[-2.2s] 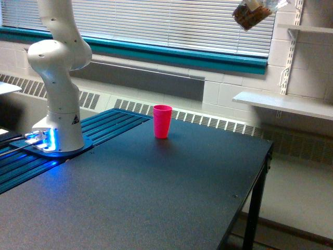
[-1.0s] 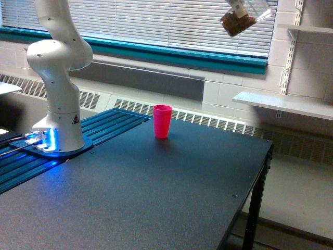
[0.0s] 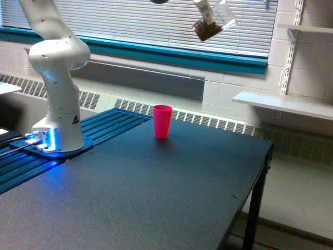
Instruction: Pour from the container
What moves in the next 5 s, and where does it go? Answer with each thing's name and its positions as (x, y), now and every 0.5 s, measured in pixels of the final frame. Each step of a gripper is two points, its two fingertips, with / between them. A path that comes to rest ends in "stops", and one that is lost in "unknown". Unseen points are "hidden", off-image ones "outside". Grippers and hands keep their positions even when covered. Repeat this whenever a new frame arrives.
clear plastic cup: (214, 21) (196, 30) (186, 39) (181, 47) (178, 52) (169, 55) (161, 60) (159, 67) (160, 73) stops
brown snack pieces: (208, 30) (188, 38) (178, 48) (172, 55) (170, 59) (161, 62) (152, 66) (151, 72) (152, 77) stops
gripper: (213, 25)/(213, 25) (195, 33)/(196, 34) (185, 43)/(185, 43) (178, 52)/(179, 52) (176, 56)/(177, 56) (169, 61)/(169, 60) (158, 62)/(159, 62) (156, 70)/(157, 70) (157, 76)/(158, 75) stops

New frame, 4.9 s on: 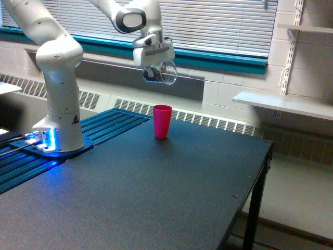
clear plastic cup: (160, 72) (157, 76) (156, 81) (158, 83) (159, 85) (159, 85) (158, 85) (157, 86) (156, 87) stops
brown snack pieces: (153, 77) (151, 80) (153, 84) (156, 88) (158, 90) (158, 90) (157, 90) (156, 90) (155, 92) (154, 94) (155, 96)
gripper: (157, 74)/(159, 74) (154, 78)/(155, 77) (153, 82)/(154, 81) (155, 85)/(156, 85) (156, 86)/(157, 86) (156, 86)/(158, 86) (155, 86)/(156, 86) (154, 87)/(155, 86) (151, 89)/(153, 88) stops

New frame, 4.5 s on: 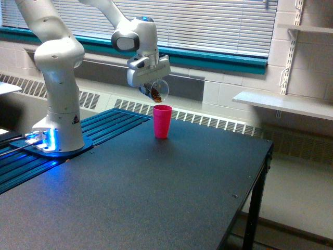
brown snack pieces: (154, 94) (155, 96) (156, 98) (158, 101) (159, 103) (160, 107) hidden hidden hidden hidden hidden

